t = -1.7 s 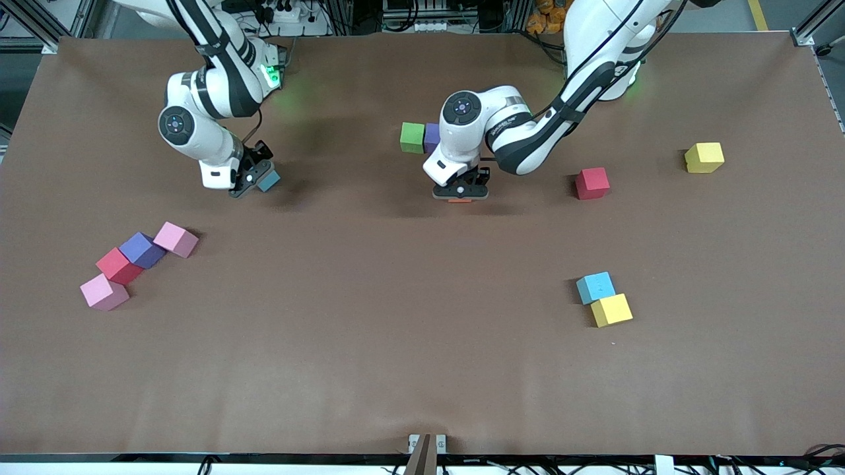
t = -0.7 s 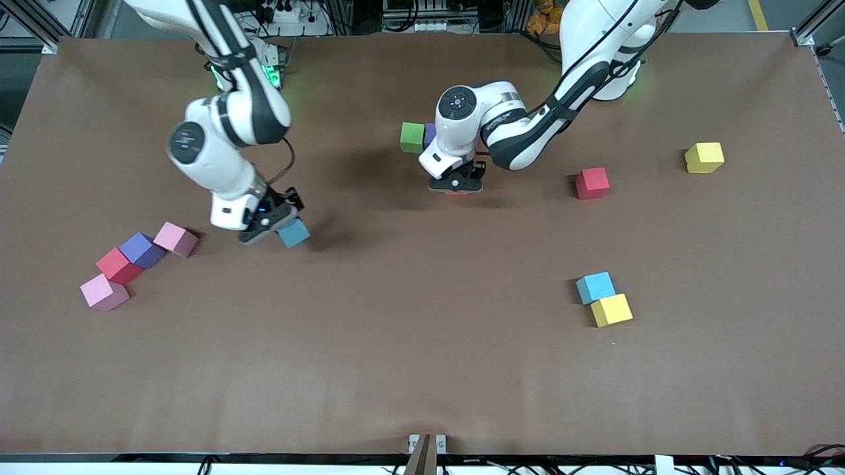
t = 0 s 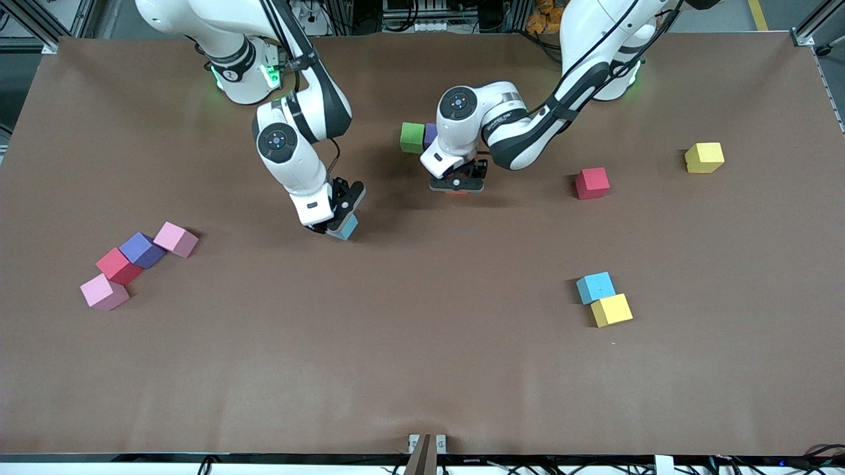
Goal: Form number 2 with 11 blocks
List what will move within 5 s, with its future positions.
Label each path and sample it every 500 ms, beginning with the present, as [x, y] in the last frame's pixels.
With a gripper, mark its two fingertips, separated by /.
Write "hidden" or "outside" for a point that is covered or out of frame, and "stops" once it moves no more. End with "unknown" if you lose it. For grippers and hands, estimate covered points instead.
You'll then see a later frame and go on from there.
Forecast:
teal block: [342, 226] [359, 218] [377, 210] [398, 196] [418, 183] [425, 183] [428, 183] stops
robot's left gripper: [445, 179]/[470, 180] [443, 182]/[476, 183] [463, 206]/[498, 203] [519, 248]/[553, 237] [564, 267]/[594, 250] [582, 278]/[614, 264] [581, 290]/[612, 277] [576, 290]/[608, 279] [577, 290]/[610, 281] stops
robot's right gripper: [333, 228]/[344, 211] [345, 229]/[353, 211] [370, 216]/[375, 197] [395, 197]/[401, 179] [417, 187]/[422, 170] [423, 187]/[429, 170] [426, 187]/[433, 171] [431, 187]/[438, 170] [432, 187]/[440, 169] stops

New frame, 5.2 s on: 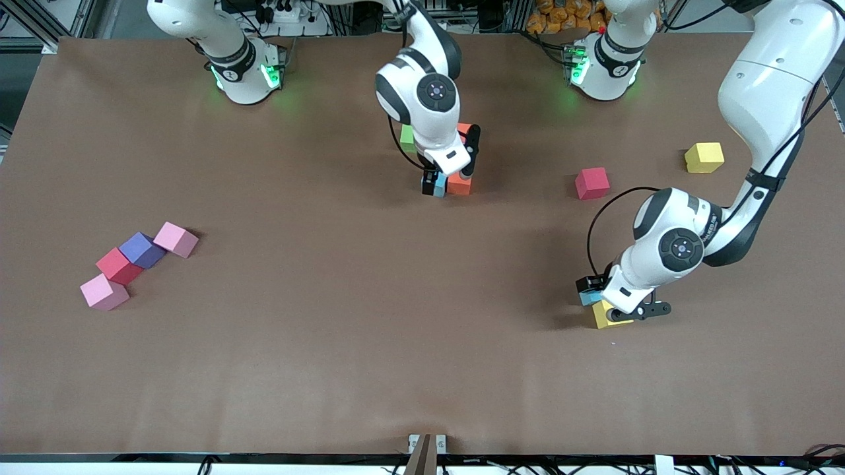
light blue block: [595, 289] [597, 289] [598, 290] [550, 265] [499, 238] [449, 210] [408, 177] [402, 177] [400, 176] [406, 174] [407, 176]
robot's left gripper: [585, 289]/[619, 284] [586, 289]/[617, 285] [589, 292]/[611, 289] [566, 281]/[589, 281] [507, 250]/[529, 250] [442, 211]/[461, 201] [402, 180]/[414, 163] [394, 177]/[399, 158] [396, 182]/[398, 164] [403, 179]/[405, 162] [405, 181]/[407, 163]
robot's right gripper: [429, 189]/[436, 158] [358, 208]/[376, 174] [257, 243]/[288, 215] [188, 261]/[214, 228] [156, 263]/[176, 230] [161, 267]/[177, 235] [170, 259]/[185, 229] [172, 256]/[187, 226] [166, 257]/[182, 227] [164, 248]/[181, 220] [169, 245]/[180, 227]

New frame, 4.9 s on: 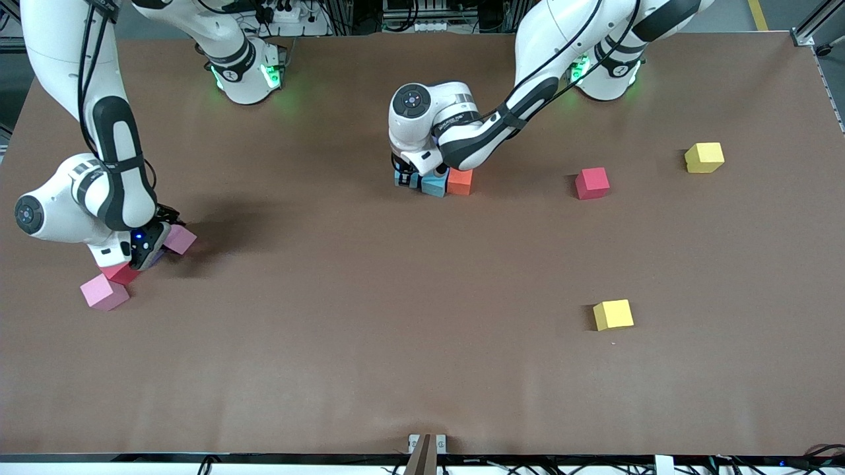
pink block: [176, 239] [178, 249] [201, 265] [247, 263] [283, 255] [314, 245] [339, 238] stops
robot's right gripper: [168, 246]/[182, 224] [171, 257]/[182, 239] [194, 271]/[207, 253] [239, 267]/[253, 251] [276, 257]/[293, 245] [300, 248]/[318, 239] [333, 237]/[353, 230] stops

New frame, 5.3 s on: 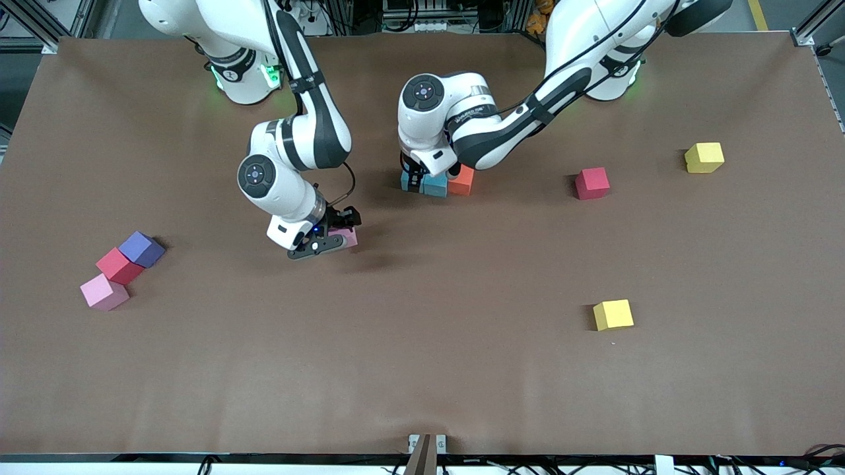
pink block: [342, 236] [365, 227] [378, 222] [397, 214] [406, 208] [409, 203] stops
robot's left gripper: [414, 187]/[418, 162] [427, 196]/[434, 169] [472, 235]/[486, 209] [531, 264]/[554, 245] [588, 280]/[618, 274] [617, 293]/[649, 298] [601, 304]/[631, 309] [604, 307]/[636, 313] stops
robot's right gripper: [332, 235]/[352, 229] [354, 225]/[374, 221] [368, 220]/[388, 218] [389, 211]/[408, 211] [398, 205]/[417, 205] [402, 200]/[421, 200] [401, 200]/[420, 200] [399, 199]/[421, 200] [395, 197]/[426, 201] [385, 208]/[416, 212] [320, 244]/[354, 243]

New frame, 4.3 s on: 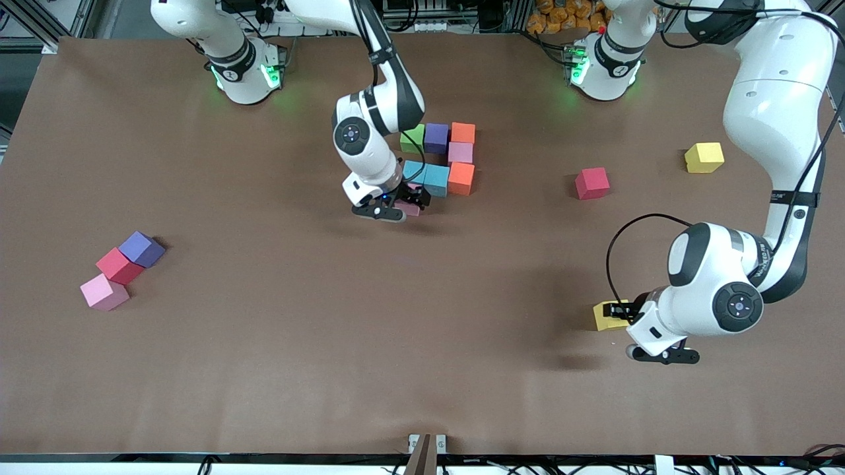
robot's right gripper: [391, 202]/[423, 206] [360, 227]/[392, 228] [256, 261]/[294, 254] [172, 276]/[206, 256] [98, 280]/[134, 257] [58, 285]/[98, 265] [63, 291]/[101, 272] [72, 293]/[108, 277] [85, 300]/[119, 285] [94, 301]/[127, 287] [101, 305]/[122, 295]

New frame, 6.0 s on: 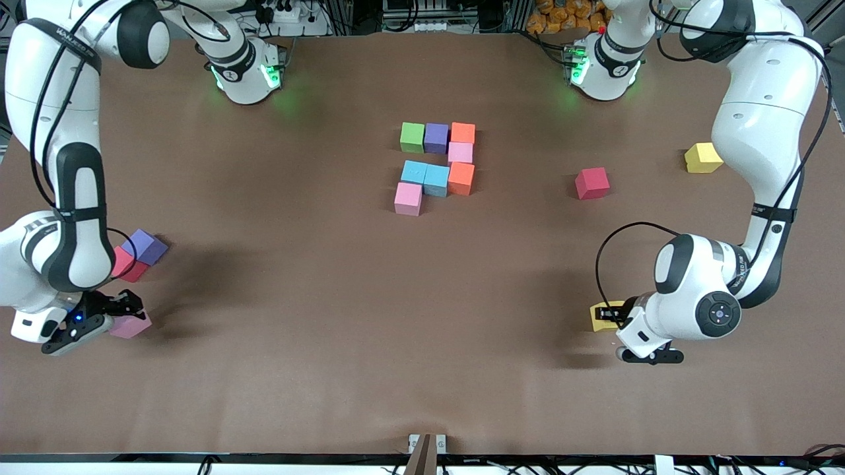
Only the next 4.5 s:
pink block: [127, 321] [179, 316] [213, 313] [219, 310] [228, 304] [237, 298] [239, 296] stops
yellow block: [609, 315] [564, 309] [504, 292] [467, 274] [442, 258] [417, 241] [414, 235] [412, 230] [410, 225] [408, 223]
robot's left gripper: [601, 315]/[621, 315] [567, 310]/[588, 313] [497, 287]/[518, 291] [442, 265]/[463, 268] [404, 247]/[424, 248] [397, 237]/[416, 239] [396, 229]/[416, 230] [395, 225]/[414, 227] stops
robot's right gripper: [120, 329]/[141, 317] [172, 325]/[192, 315] [210, 319]/[230, 311] [210, 319]/[230, 311] [225, 308]/[245, 301] [230, 306]/[250, 299] [234, 303]/[253, 296] stops

